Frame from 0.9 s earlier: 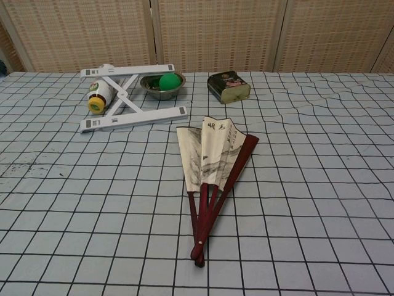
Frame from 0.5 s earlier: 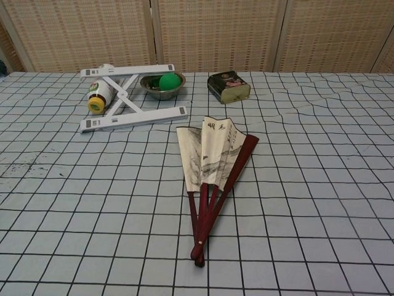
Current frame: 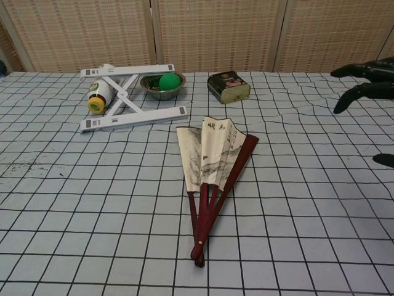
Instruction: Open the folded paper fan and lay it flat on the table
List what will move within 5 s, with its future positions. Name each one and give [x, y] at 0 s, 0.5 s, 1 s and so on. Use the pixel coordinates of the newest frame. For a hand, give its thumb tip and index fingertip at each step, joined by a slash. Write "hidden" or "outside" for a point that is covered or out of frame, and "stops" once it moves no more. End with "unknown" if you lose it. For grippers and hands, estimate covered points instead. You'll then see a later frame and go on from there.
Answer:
paper folding fan: [213, 171] [213, 171] [206, 170] [201, 170] [191, 139] [150, 69] [83, 46] [75, 52] [97, 52] [103, 34] [131, 39]
left robot hand: outside outside outside outside outside outside [35, 139]/[42, 132] [68, 113]/[44, 107] [54, 113]/[42, 105] [36, 104]/[37, 92] [16, 104]/[23, 92]
right robot hand: [374, 158]/[336, 112] [278, 162]/[256, 137] [246, 167]/[233, 154] [223, 166]/[217, 162] [207, 121]/[201, 118] [187, 25]/[180, 14] [116, 2]/[113, 0] [105, 7]/[103, 0] outside outside [264, 0]/[260, 0]

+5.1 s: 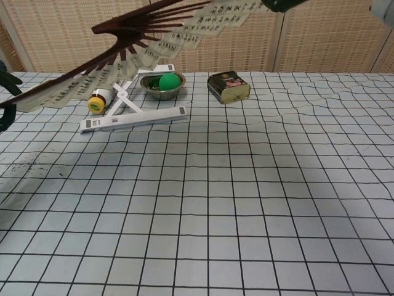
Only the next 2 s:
paper folding fan: [140, 44] [172, 90] [183, 180] stops
left robot hand: [12, 105]/[20, 94] [11, 128]/[26, 109] [30, 172]/[44, 125] [17, 156]/[28, 105] outside
right robot hand: [264, 0]/[260, 0] [298, 55]/[290, 49] [307, 123]/[284, 89] [353, 163]/[318, 93] outside

